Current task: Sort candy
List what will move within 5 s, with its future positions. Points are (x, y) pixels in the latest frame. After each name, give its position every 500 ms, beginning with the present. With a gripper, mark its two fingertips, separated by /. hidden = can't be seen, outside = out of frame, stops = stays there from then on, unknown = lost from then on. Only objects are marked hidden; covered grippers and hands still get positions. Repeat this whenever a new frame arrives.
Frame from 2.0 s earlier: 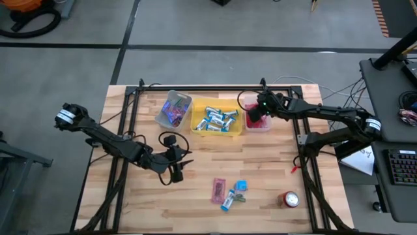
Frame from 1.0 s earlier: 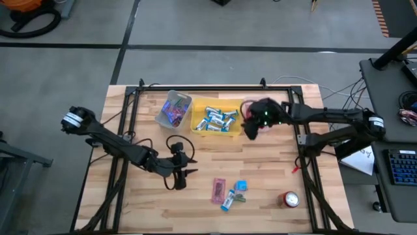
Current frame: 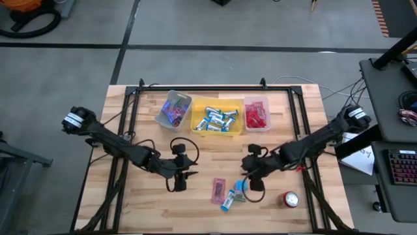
blue and clear candy packet: (240, 191) hidden hidden hidden (230, 172) (227, 150) (227, 150) (227, 149) (226, 150) (221, 154) (214, 153)
robot's left gripper: (198, 165)/(198, 172) (195, 162)/(195, 169) (195, 163)/(195, 169) (196, 163)/(196, 169) (204, 165)/(204, 172) (212, 156)/(214, 163) (219, 153)/(220, 159) (224, 151)/(226, 157) (224, 153)/(224, 154) (221, 158)/(221, 158) (209, 158)/(209, 158)
robot's right gripper: (242, 174)/(241, 168) (239, 191)/(238, 180) (238, 191)/(237, 182) (238, 186)/(238, 185) (232, 170)/(232, 170) (229, 148)/(229, 147) (229, 146)/(229, 146) (225, 147)/(225, 147) (225, 147)/(225, 147) (222, 154)/(225, 148) (220, 162)/(223, 154)

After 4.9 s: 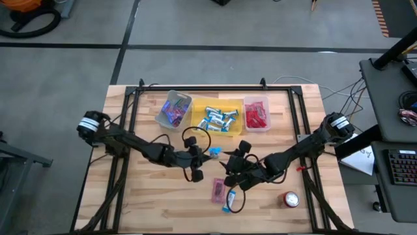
blue and clear candy packet: (214, 153) hidden hidden hidden hidden (172, 106) stops
blue and white candy bar: (229, 201) (229, 201) (229, 201) (229, 201) (229, 201) (229, 201) (229, 201) (229, 201) (228, 201) (227, 200) (222, 187)
robot's left gripper: (211, 158)/(211, 158) (186, 133)/(186, 133) (167, 110)/(167, 110) (168, 107)/(169, 109) (169, 107)/(172, 111) (192, 134)/(194, 140) (194, 159)/(195, 165) stops
robot's right gripper: (220, 161)/(223, 153) (220, 161)/(224, 153) (221, 161)/(224, 153) (221, 161)/(224, 153) (221, 162)/(224, 154) (225, 188)/(225, 179) (236, 200)/(233, 191) (235, 202)/(231, 194) (233, 202)/(229, 195) (231, 199)/(231, 199) (228, 187)/(228, 187)

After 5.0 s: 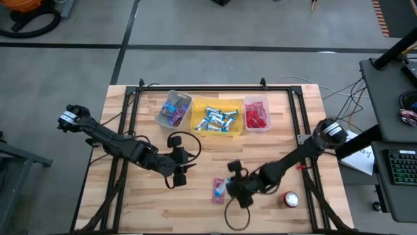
blue and white candy bar: (222, 187) (227, 139) (227, 145) (228, 150) (227, 154) (227, 165) stops
robot's right gripper: (228, 187)/(228, 187) (223, 131)/(223, 131) (224, 136)/(224, 136) (235, 149)/(235, 149) (230, 148)/(230, 148) (227, 165)/(227, 165) (227, 171)/(226, 168) (227, 171)/(225, 161) (229, 168)/(228, 159) (227, 169)/(226, 163) (226, 167)/(226, 164)

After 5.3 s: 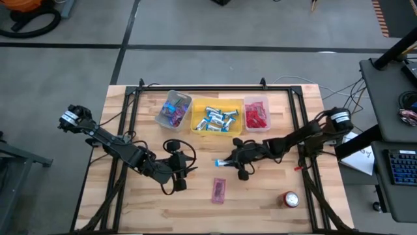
blue and white candy bar: (225, 163) (222, 138) (219, 119) stops
robot's left gripper: (196, 160)/(197, 166) (196, 157)/(197, 164) (196, 158)/(198, 164) (196, 159)/(198, 166) (206, 177)/(206, 183) (205, 185)/(204, 191) (200, 190)/(200, 196) stops
robot's right gripper: (224, 165)/(223, 162) (220, 123)/(221, 120) (221, 116)/(224, 110) (225, 130)/(226, 123) (230, 165)/(229, 157) (235, 188)/(232, 180) (228, 195)/(223, 185) (224, 194)/(218, 185) (222, 192)/(216, 183) (222, 191)/(219, 186) (221, 190)/(221, 190)

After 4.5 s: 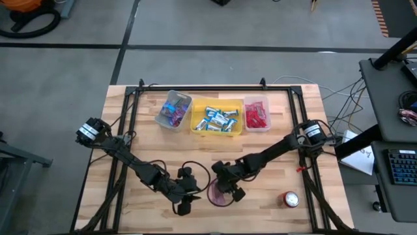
pink candy packet: (218, 191) (220, 193) (220, 191) (217, 181) (220, 168) (230, 149) (246, 122) (255, 110) (255, 114) stops
robot's left gripper: (201, 191)/(201, 198) (201, 191)/(201, 198) (201, 190)/(202, 196) (197, 186)/(198, 192) (195, 177)/(196, 183) (193, 174)/(194, 181) (195, 175)/(195, 182) (194, 174)/(195, 181) (182, 156)/(183, 163) (172, 146)/(172, 154) (166, 140)/(166, 147)
robot's right gripper: (222, 191)/(219, 186) (221, 190)/(221, 190) (220, 187)/(220, 187) (221, 177)/(221, 177) (227, 163)/(227, 163) (235, 155)/(235, 155) (253, 120)/(253, 120) (261, 106)/(261, 106) (261, 106)/(261, 106) (260, 104)/(260, 104) (260, 101)/(261, 101)

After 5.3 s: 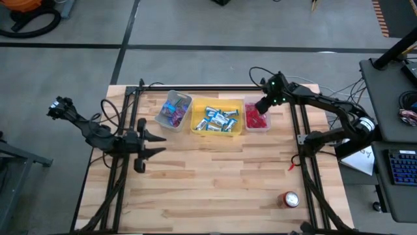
robot's left gripper: (166, 141)/(166, 148) (169, 145)/(169, 153) (169, 143)/(169, 147) (167, 140)/(166, 142) (162, 138)/(162, 140) (156, 131)/(156, 133) (163, 141)/(162, 142) (165, 142)/(165, 143) stops
robot's right gripper: (259, 101)/(262, 99) (257, 116)/(258, 113) (263, 124)/(263, 122) (261, 130)/(261, 128) (260, 132)/(260, 130) (261, 133)/(261, 132) (262, 136)/(262, 134) (262, 136)/(262, 135) (262, 137)/(262, 135) (264, 133)/(264, 132) (264, 143)/(264, 142)

